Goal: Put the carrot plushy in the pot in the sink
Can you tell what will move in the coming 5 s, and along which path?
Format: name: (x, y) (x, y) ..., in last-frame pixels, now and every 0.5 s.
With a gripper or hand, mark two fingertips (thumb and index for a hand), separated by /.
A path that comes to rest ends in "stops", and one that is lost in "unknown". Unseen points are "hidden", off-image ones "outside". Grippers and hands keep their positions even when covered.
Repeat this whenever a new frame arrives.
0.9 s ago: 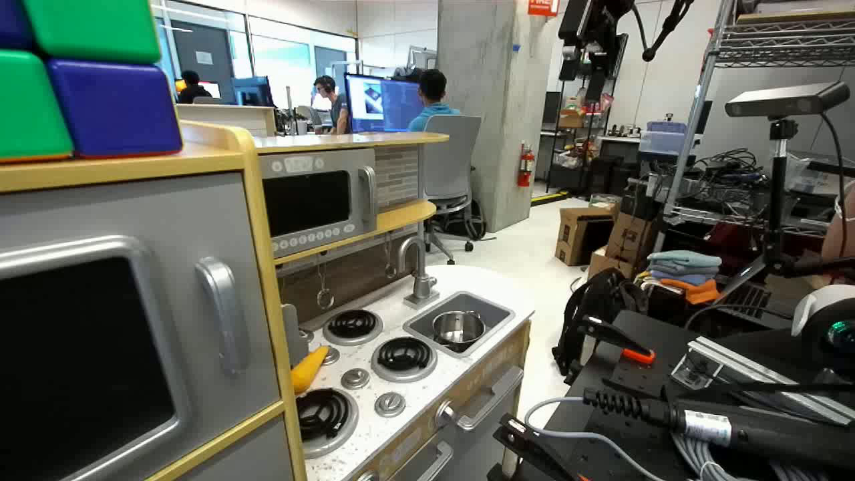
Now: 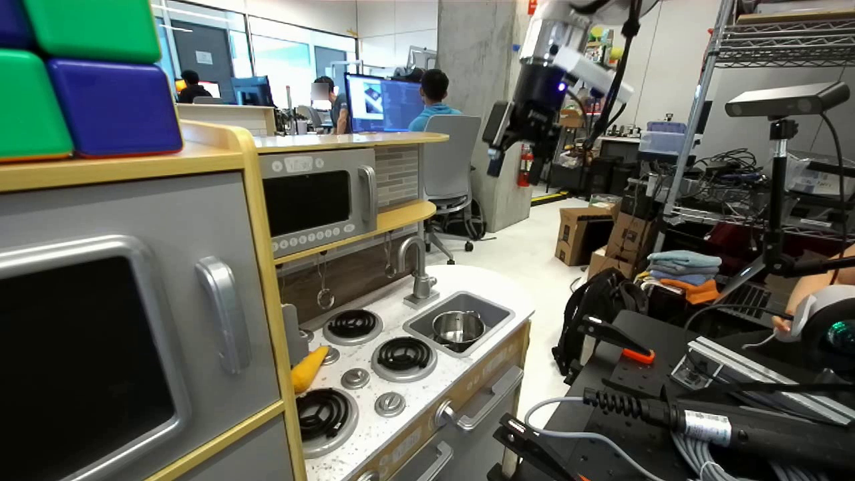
orange carrot plushy with green leaves: (303, 373) (303, 373) (303, 373) (303, 373) (303, 373) (303, 373) (303, 373) (298, 375) (310, 354) (375, 319) (420, 325)
human hand: (791, 318)/(776, 326) (823, 232)/(805, 250) (836, 234)/(818, 249) (826, 258)/(806, 271) (803, 293)/(777, 304) (779, 327)/(749, 337) (777, 334)/(745, 343) (776, 314)/(744, 330) (782, 246)/(756, 266) (808, 238)/(786, 251) (818, 241)/(797, 257)
gripper: (533, 182)/(497, 175) (474, 257)/(434, 256) (473, 246)/(432, 241) (451, 287)/(407, 286) (381, 331)/(333, 331) (353, 353)/(306, 358) (338, 351)/(295, 355) (321, 354)/(304, 355) (328, 348)/(325, 348) (397, 302)/(395, 301) (434, 320)/(432, 319)

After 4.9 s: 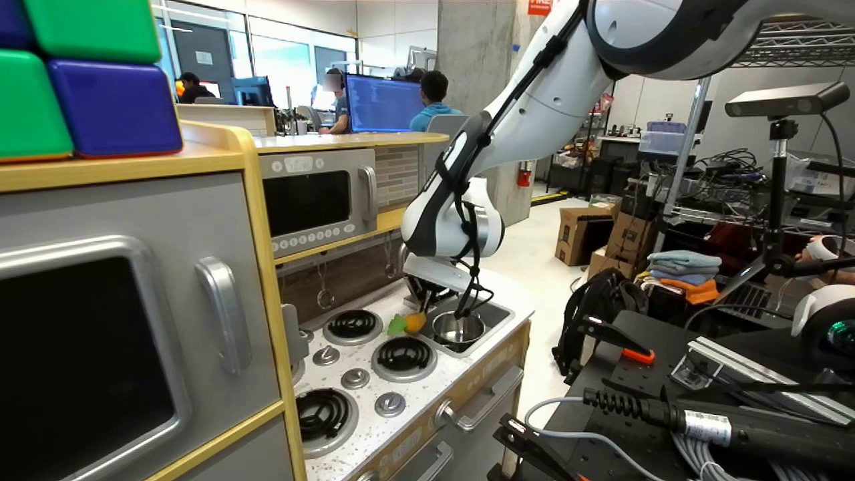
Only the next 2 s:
orange carrot plushy with green leaves: (407, 323) (456, 328) (469, 324) stops
human hand: (818, 242)/(798, 258) (818, 237)/(796, 253) (814, 234)/(792, 250) (815, 235)/(792, 251) (831, 202)/(809, 221)
gripper: (425, 313)/(423, 312) (475, 322)/(473, 321) (491, 315)/(489, 314) (487, 311)/(479, 308) (480, 307)/(454, 296)

